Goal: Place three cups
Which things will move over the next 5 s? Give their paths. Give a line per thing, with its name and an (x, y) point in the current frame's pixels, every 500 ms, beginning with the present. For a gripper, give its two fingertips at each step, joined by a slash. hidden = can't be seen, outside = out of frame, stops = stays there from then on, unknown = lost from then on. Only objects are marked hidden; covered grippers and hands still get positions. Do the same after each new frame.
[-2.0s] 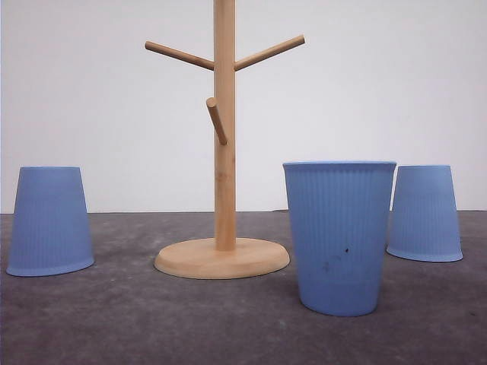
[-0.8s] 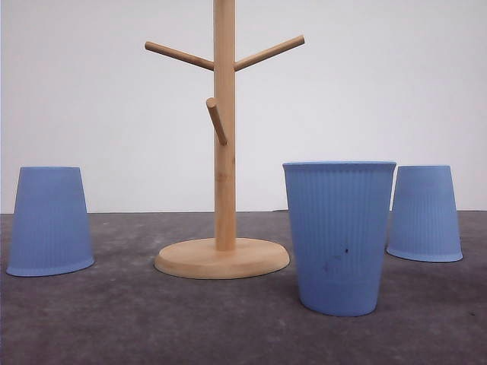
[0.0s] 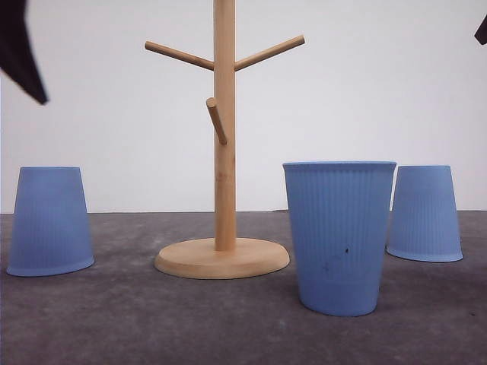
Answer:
blue ribbed cup: (50, 222) (50, 222) (49, 220) (48, 184) (65, 63) (109, 46) (146, 59) (155, 69) (157, 73) (160, 77) (158, 77)
left gripper: (46, 103)/(0, 122) (94, 163)/(21, 180) (95, 205)/(17, 216) (85, 166)/(13, 178) (94, 40)/(32, 73) (131, 21)/(93, 67) (162, 31)/(132, 82) (171, 33)/(141, 95) (157, 14)/(120, 83) (104, 14)/(54, 84) (62, 51)/(2, 111)
right gripper: (475, 36)/(482, 44) (467, 25)/(473, 33) (455, 3)/(460, 11) (455, 3)/(460, 11) (454, 3)/(459, 9) (451, 0)/(456, 2) (450, 0)/(455, 1) (450, 0)/(455, 1) (450, 0)/(455, 1) (450, 0)/(455, 1) (419, 113)/(479, 135)

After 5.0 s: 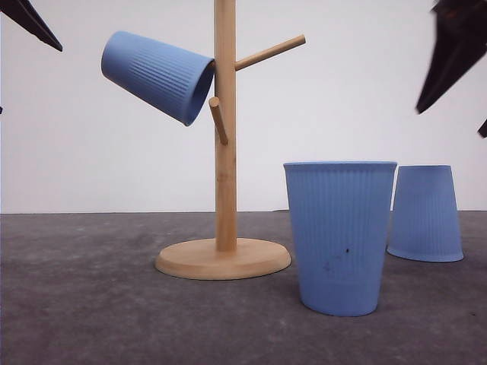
blue ribbed cup: (425, 214) (425, 214) (436, 193) (452, 120) (419, 61) (361, 65) (304, 70) (292, 71) stops
blue ribbed cup with dark specks: (339, 235) (339, 235) (339, 235) (339, 235) (339, 235) (339, 235) (339, 235) (339, 235) (339, 235) (339, 235) (341, 179)
left gripper: (62, 51)/(2, 111) (61, 52)/(0, 110) (59, 55)/(0, 113) (59, 55)/(0, 113) (59, 54)/(0, 112) (60, 54)/(0, 112) (60, 53)/(0, 111) (60, 53)/(0, 111) (60, 53)/(0, 112) (59, 53)/(0, 112) (48, 63)/(14, 106)
right gripper: (419, 113)/(479, 135) (385, 173)/(452, 180) (404, 179)/(465, 177) (426, 94)/(482, 110) (415, 16)/(453, 67) (358, 20)/(391, 78) (302, 24)/(330, 89) (308, 57)/(345, 119) (331, 101)/(383, 156) (355, 144)/(422, 193) (363, 163)/(384, 200)

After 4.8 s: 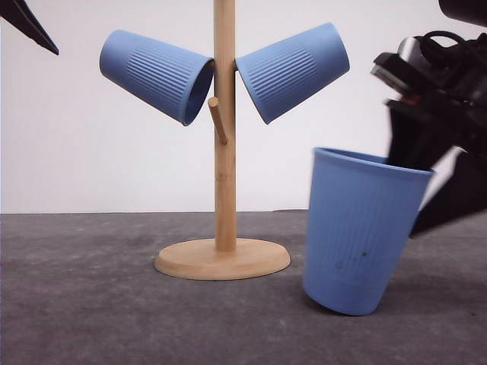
blue ribbed cup with dark specks: (360, 228) (303, 81) (228, 30) (222, 25) (216, 20) (210, 29) (204, 55) (189, 95) (212, 129) (220, 140) (217, 141)
left gripper: (59, 54)/(0, 113) (26, 81)/(41, 92) (158, 0)/(155, 84) (197, 0)/(193, 88) (235, 0)/(231, 91) (255, 10)/(245, 100) (255, 31)/(231, 113) (236, 75)/(212, 144) (232, 91)/(215, 173) (242, 76)/(217, 167) (194, 72)/(170, 143)
right gripper: (383, 194)/(409, 236) (323, 103)/(335, 128) (278, 52)/(280, 72) (284, 31)/(284, 83) (290, 11)/(288, 95) (318, 24)/(322, 109) (371, 76)/(389, 127) (389, 94)/(412, 133) (389, 94)/(412, 134) (392, 98)/(415, 137) (396, 105)/(416, 137)

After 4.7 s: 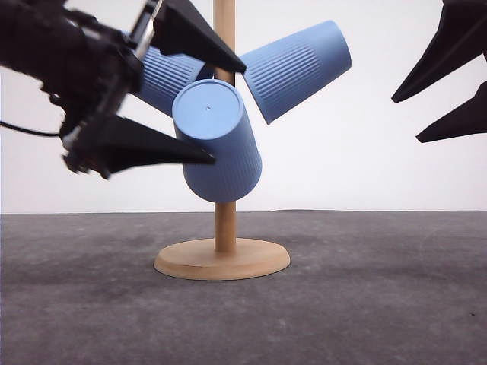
left gripper: (246, 69)/(215, 160) (160, 74)/(140, 132) (74, 79)/(65, 103) (27, 81)/(24, 87) outside outside outside outside outside outside outside
right gripper: (393, 100)/(417, 138) (398, 109)/(416, 136) (404, 118)/(415, 134) (407, 123)/(415, 132) (406, 122)/(414, 131) (406, 121)/(414, 130) (410, 115)/(417, 124) (424, 104)/(431, 112) outside outside outside

